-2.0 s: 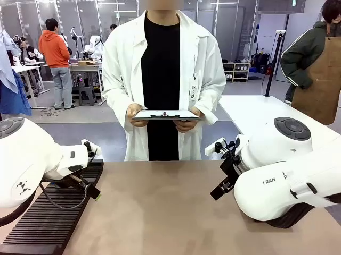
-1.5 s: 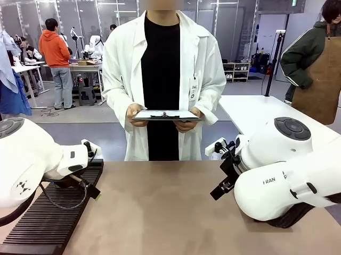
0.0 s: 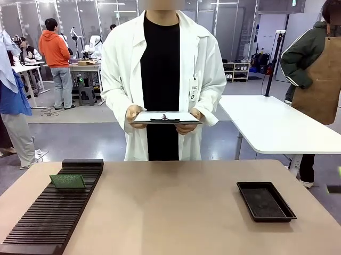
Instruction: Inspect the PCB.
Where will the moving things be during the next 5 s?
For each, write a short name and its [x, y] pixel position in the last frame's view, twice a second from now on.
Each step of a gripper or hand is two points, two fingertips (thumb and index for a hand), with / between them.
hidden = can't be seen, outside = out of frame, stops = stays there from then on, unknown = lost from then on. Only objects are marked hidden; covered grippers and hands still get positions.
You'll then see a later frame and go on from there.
robot's left gripper: outside outside outside outside outside [17, 176]/[19, 155] [18, 179]/[20, 157] [27, 189]/[35, 166] [37, 182]/[48, 161] [48, 185]/[60, 166] [53, 190]/[63, 173]
robot's right gripper: [329, 190]/outside [335, 201]/outside stops

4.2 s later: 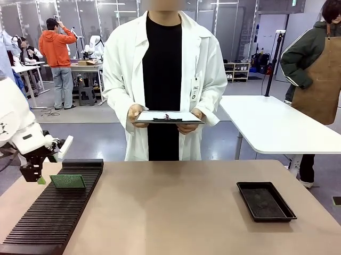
green circuit board: [68, 182] [68, 182] [68, 182] [68, 182] [67, 179] [65, 171] [59, 154] [75, 153] [82, 153] [90, 148] [104, 141]
hand on the right: [191, 111]/[176, 125] [191, 111]/[176, 125] [192, 111]/[177, 125] [192, 111]/[177, 125] [193, 111]/[178, 125] [193, 111]/[178, 124] [192, 110]/[177, 121] [185, 111]/[177, 121] stops
robot's left gripper: [43, 182]/[55, 162] [51, 188]/[62, 170] [54, 190]/[62, 176] [56, 190]/[61, 180] [59, 183]/[59, 182] [55, 175]/[55, 174] [46, 164]/[47, 164] [76, 161]/[76, 161] [80, 163]/[80, 163] [87, 156]/[87, 156] [106, 141]/[106, 142]

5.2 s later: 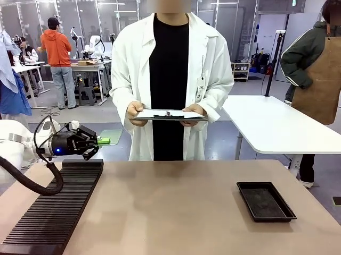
green circuit board: [110, 138] [110, 138] [110, 138] [110, 138] [110, 138] [110, 138] [111, 135] [113, 126] [116, 118] [124, 111] [140, 104]
clipboard with paper: [169, 115] [171, 116] [173, 115] [176, 114] [176, 111] [173, 106] [169, 107] [170, 111] [171, 115] [170, 118] [169, 117]
pink pen: [168, 113] [170, 115] [170, 114] [174, 112] [174, 108] [171, 103] [167, 103] [168, 108] [168, 113] [168, 116] [167, 116]
hand on the left: [141, 110]/[148, 121] [141, 111]/[147, 123] [139, 112]/[144, 122] [119, 117]/[128, 126] [106, 124]/[105, 133] [107, 131]/[99, 137] [108, 129]/[101, 134] [112, 121]/[106, 127] [115, 114]/[111, 120] [122, 106]/[120, 112] [133, 99]/[135, 105]
hand on the right: [183, 110]/[180, 122] [184, 111]/[182, 123] [186, 110]/[184, 122] [191, 109]/[187, 121] [192, 107]/[188, 116] [188, 104]/[179, 110] [184, 104]/[175, 110] [185, 107]/[179, 116] [186, 110]/[183, 121] [187, 112]/[185, 124] [186, 112]/[185, 124]
robot's left gripper: [109, 141]/[109, 141] [110, 141]/[110, 142] [110, 141]/[110, 142] [110, 141]/[110, 142] [110, 141]/[110, 142] [110, 141]/[110, 142] [109, 141]/[110, 142] [107, 135]/[109, 148] [106, 135]/[109, 150] [103, 133]/[107, 154] [103, 133]/[107, 154]

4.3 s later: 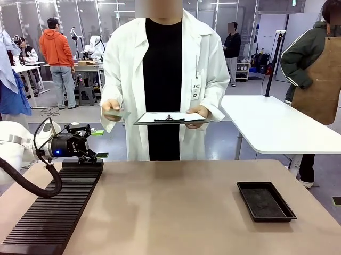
green circuit board: [117, 113] [133, 107] [150, 101] [166, 95] [168, 90] [169, 90] [173, 91] [182, 87] [210, 91] [219, 109] [211, 125]
clipboard with paper: [171, 118] [169, 118] [168, 117] [166, 117] [167, 117] [168, 117] [174, 118] [187, 120] [201, 123] [204, 127] [197, 130]
pink pen: [169, 116] [168, 116] [166, 116] [165, 116] [166, 115] [167, 115] [173, 117] [185, 119] [201, 123] [204, 126] [196, 130]
hand on the left: [117, 109]/[113, 115] [128, 102]/[129, 108] [140, 95]/[144, 101] [151, 89]/[159, 94] [152, 87]/[158, 89] [153, 87]/[157, 89] [157, 89]/[163, 93] [167, 90]/[174, 95] [194, 92]/[200, 98] [207, 105]/[208, 114] [203, 120]/[198, 131]
hand on the right: [187, 112]/[185, 124] [186, 112]/[185, 124] [186, 112]/[185, 124] [185, 112]/[184, 124] [186, 112]/[185, 124] [187, 112]/[185, 124] [190, 112]/[189, 126] [199, 113]/[198, 127] [208, 115]/[208, 127] [208, 115]/[208, 127] [203, 119]/[204, 129]
robot's left gripper: [103, 133]/[107, 153] [103, 133]/[107, 154] [103, 133]/[107, 154] [103, 133]/[107, 154] [77, 139]/[82, 162] outside/[8, 189] outside stops
robot's right gripper: [336, 202]/outside [336, 202]/outside [336, 202]/outside [336, 202]/outside [336, 202]/outside [336, 203]/outside [336, 203]/outside [336, 203]/outside [336, 203]/outside [336, 203]/outside [335, 195]/outside

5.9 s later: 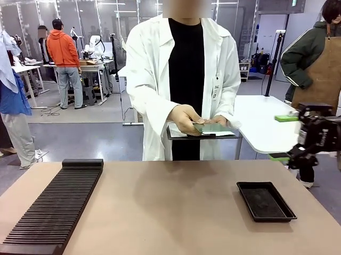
clipboard with paper: [201, 130] [201, 130] [201, 130] [201, 130] [201, 129] [201, 130] [202, 130] [201, 130] [201, 130] [197, 131] [193, 130]
pink pen: [201, 131] [201, 131] [201, 131] [201, 131] [201, 131] [201, 131] [201, 131] [201, 131] [201, 131] [197, 131] [192, 129]
hand on the left: [203, 122]/[200, 134] [203, 123]/[200, 135] [203, 124]/[199, 136] [202, 123]/[199, 135] [202, 122]/[198, 134] [203, 123]/[199, 135] [204, 125]/[200, 137] [203, 124]/[199, 136] [203, 124]/[199, 136] [195, 114]/[195, 141] [185, 108]/[190, 140]
robot's right gripper: [275, 157]/[280, 121] [239, 157]/[240, 122] [218, 151]/[219, 118] [202, 139]/[203, 127] [200, 133]/[200, 132] [201, 134]/[201, 133] stops

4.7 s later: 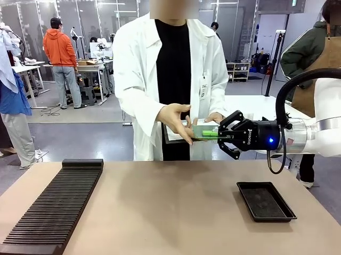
green circuit board: [210, 132] [210, 132] [218, 139] [242, 156] [257, 168] [261, 177] [260, 184] [259, 190] [259, 193] [261, 196] [265, 198]
clipboard with paper: [196, 131] [192, 129] [183, 127] [177, 123] [173, 114] [172, 111] [167, 113] [164, 113] [166, 117] [170, 119] [183, 119]
pink pen: [195, 131] [191, 128] [182, 127] [174, 121] [168, 98] [173, 91] [162, 97] [159, 97] [155, 100] [149, 102] [158, 96]
hand on the left: [190, 107]/[192, 144] [182, 109]/[189, 138] [179, 117]/[178, 130] [177, 119]/[171, 123] [171, 96]/[171, 103] [175, 90]/[177, 98] [167, 97]/[167, 106] [162, 98]/[164, 105] [158, 99]/[159, 106] [153, 101]/[154, 108] [162, 95]/[164, 100]
hand on the right: [205, 120]/[207, 130] [201, 117]/[202, 127] [197, 117]/[197, 127] [194, 115]/[193, 126] [197, 109]/[189, 118] [198, 107]/[185, 115] [188, 108]/[178, 116] [183, 108]/[174, 116] [182, 111]/[177, 119] [184, 113]/[182, 122] [194, 112]/[191, 122]
robot's right gripper: [202, 135]/[202, 134] [202, 135]/[202, 134] [207, 140]/[207, 139] [239, 167]/[239, 167] [257, 178]/[257, 177] [260, 186]/[259, 185] [257, 193]/[257, 193] [256, 200]/[255, 198] [260, 204]/[252, 196] [267, 203]/[251, 190] [274, 201]/[255, 187]

